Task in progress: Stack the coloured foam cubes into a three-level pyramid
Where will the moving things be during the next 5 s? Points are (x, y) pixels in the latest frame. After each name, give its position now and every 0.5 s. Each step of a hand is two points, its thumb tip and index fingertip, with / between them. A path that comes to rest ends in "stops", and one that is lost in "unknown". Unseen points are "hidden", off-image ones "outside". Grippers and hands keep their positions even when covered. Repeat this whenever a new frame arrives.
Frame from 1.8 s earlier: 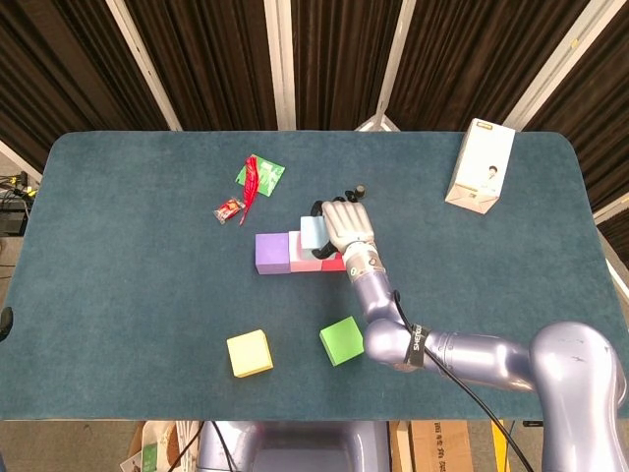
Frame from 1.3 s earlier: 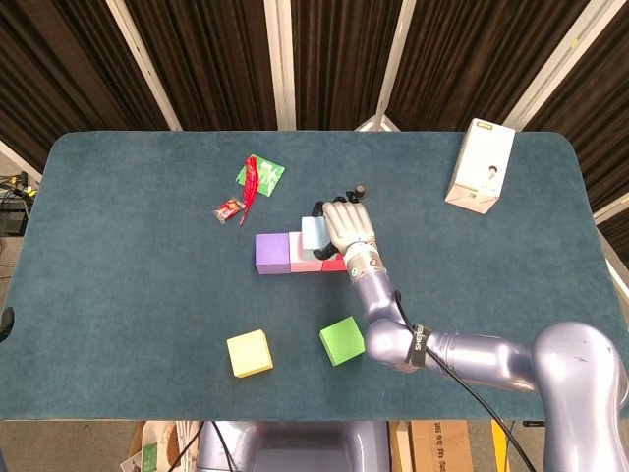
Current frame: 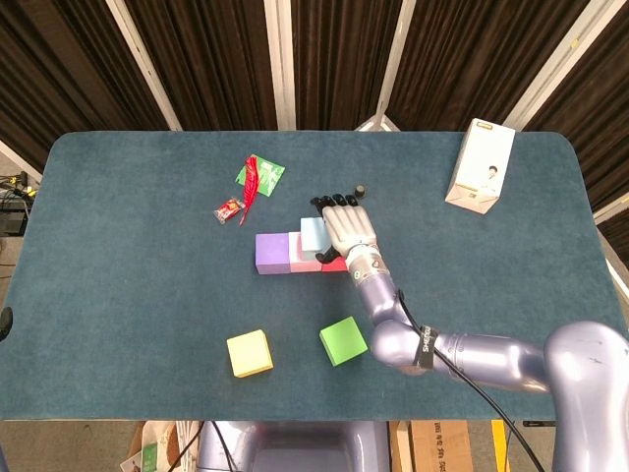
left robot hand: (8, 309)/(0, 248) (17, 308)/(0, 246) (47, 314)/(18, 251) (86, 311)/(82, 247) (138, 311)/(167, 253) (179, 329)/(225, 284) (207, 353)/(259, 317) (222, 360)/(275, 326) (231, 364)/(281, 334) (237, 363)/(277, 341) (234, 356)/(269, 335)
right robot hand: (316, 256)/(311, 202) (360, 258)/(352, 189) (470, 288)/(480, 218) (527, 334)/(547, 269) (535, 343)/(562, 282) (543, 337)/(575, 278) (545, 335)/(579, 278) (547, 334)/(583, 278) (548, 334)/(587, 279) (548, 334)/(586, 279) (536, 336)/(565, 279)

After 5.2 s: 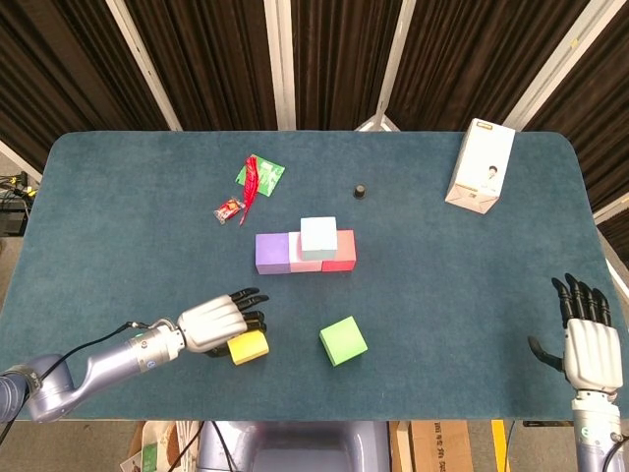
yellow foam cube: (246, 342) (210, 326) (157, 298) (134, 261) (141, 255) (155, 256) (161, 258) stops
left robot hand: (231, 351)/(265, 330) (196, 339)/(227, 310) (145, 316)/(167, 278) (129, 278)/(136, 239) (141, 271)/(141, 234) (154, 270)/(154, 235) (157, 276)/(159, 231) (150, 275)/(158, 223) (131, 283)/(148, 225) (137, 286)/(150, 226) (150, 277)/(161, 218)
right robot hand: (530, 338)/(552, 279) (528, 339)/(547, 279) (526, 340)/(543, 279) (522, 340)/(537, 280) (521, 341)/(535, 280) (522, 340)/(537, 280) (524, 339)/(540, 280) (522, 340)/(537, 280) (517, 342)/(532, 282) stops

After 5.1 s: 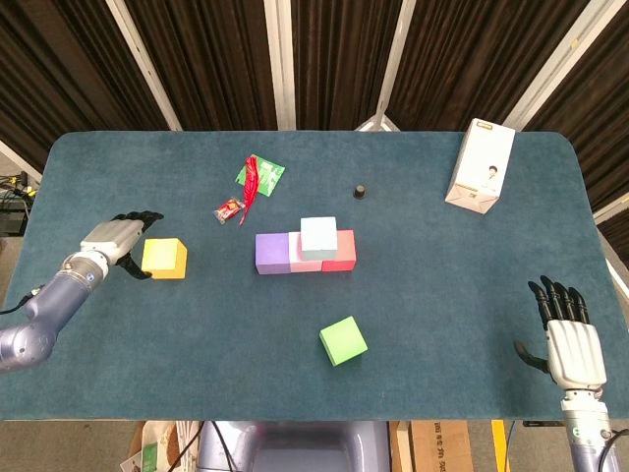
yellow foam cube: (164, 259) (164, 259) (164, 259) (164, 259) (164, 259) (164, 259) (164, 259) (165, 257) (164, 254) (161, 235) (200, 224)
left robot hand: (151, 274)/(163, 216) (149, 275)/(161, 220) (152, 271)/(163, 224) (154, 274)/(166, 230) (157, 273)/(169, 231) (162, 272)/(174, 236) (163, 272)/(176, 237) (163, 269)/(174, 235) (162, 266)/(173, 232) (158, 251)/(169, 211) (197, 240)/(208, 200)
right robot hand: (515, 342)/(529, 282) (517, 341)/(533, 281) (518, 341)/(535, 282) (518, 341)/(535, 282) (518, 341)/(536, 282) (519, 341)/(537, 282) (519, 341)/(537, 282) (518, 340)/(537, 282) (518, 341)/(537, 282) (521, 341)/(541, 282) (523, 342)/(544, 283)

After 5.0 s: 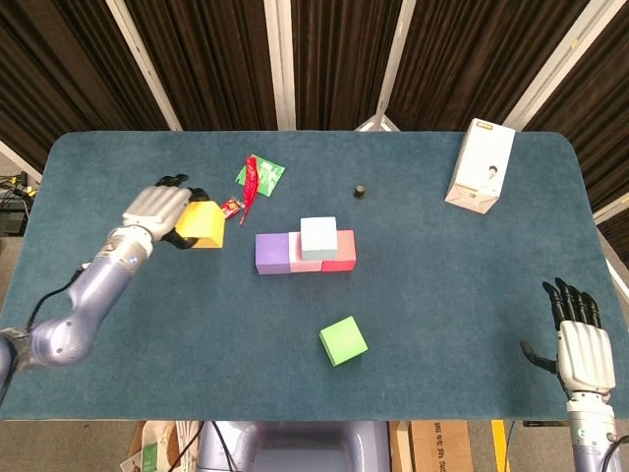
yellow foam cube: (200, 224) (239, 229) (253, 234) (265, 237) (271, 238) (273, 238) (275, 238) (278, 240) stops
left robot hand: (197, 240)/(208, 200) (237, 243)/(246, 203) (252, 247)/(261, 208) (265, 251)/(275, 212) (271, 252)/(281, 212) (275, 253)/(284, 212) (277, 254)/(285, 213) (281, 255)/(288, 215) stops
right robot hand: (523, 342)/(544, 283) (525, 341)/(547, 282) (527, 340)/(549, 281) (530, 340)/(553, 281) (532, 340)/(555, 281) (534, 339)/(558, 281) (536, 338)/(561, 280) stops

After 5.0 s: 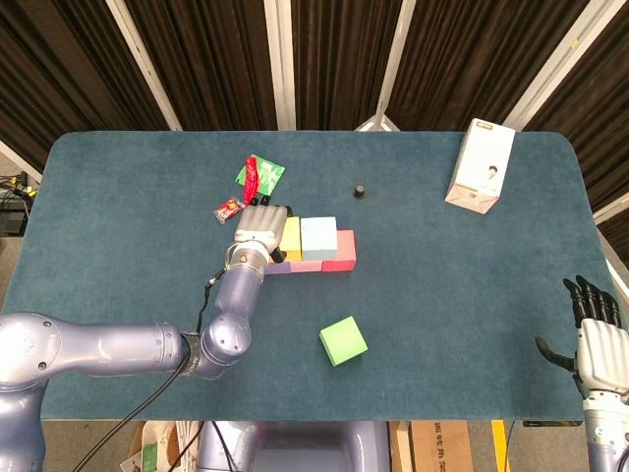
left robot hand: (284, 257)/(292, 215) (285, 258)/(293, 216) (285, 258)/(293, 215) (284, 259)/(292, 212) (279, 260)/(289, 199) (240, 237)/(245, 164) (178, 229)/(176, 146) (96, 276)/(81, 197) (51, 321)/(21, 254) (42, 327)/(5, 264) (38, 323)/(1, 261)
right robot hand: (538, 337)/(564, 280) (539, 338)/(565, 280) (539, 338)/(565, 280) (539, 338)/(564, 280) (540, 338)/(567, 280) (535, 342)/(558, 283) (521, 346)/(538, 286) (471, 355)/(468, 294) (421, 364)/(399, 303) (390, 365)/(363, 308) (366, 362)/(336, 307)

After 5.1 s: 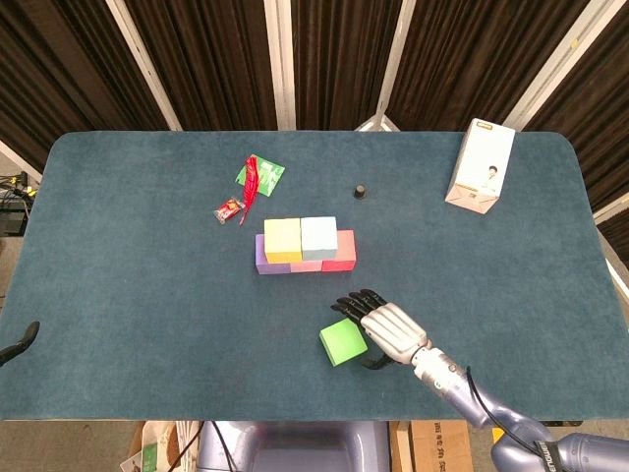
green foam cube: (343, 340) (343, 340) (343, 340) (344, 339) (363, 323) (421, 260) (337, 217) (312, 223) (314, 217) (303, 219) (297, 221)
left robot hand: (37, 323)/(0, 261) (37, 320)/(0, 259) (37, 319)/(0, 258) (37, 319)/(0, 258) (32, 319)/(0, 257) (26, 317)/(0, 255) (27, 313)/(0, 252) (19, 303)/(0, 243) stops
right robot hand: (362, 361)/(331, 307) (357, 359)/(329, 314) (351, 360)/(327, 321) (351, 357)/(330, 322) (369, 342)/(349, 304) (423, 282)/(408, 236) (340, 237)/(322, 192) (310, 240)/(298, 198) (313, 234)/(305, 191) (301, 235)/(293, 193) (294, 238)/(287, 196)

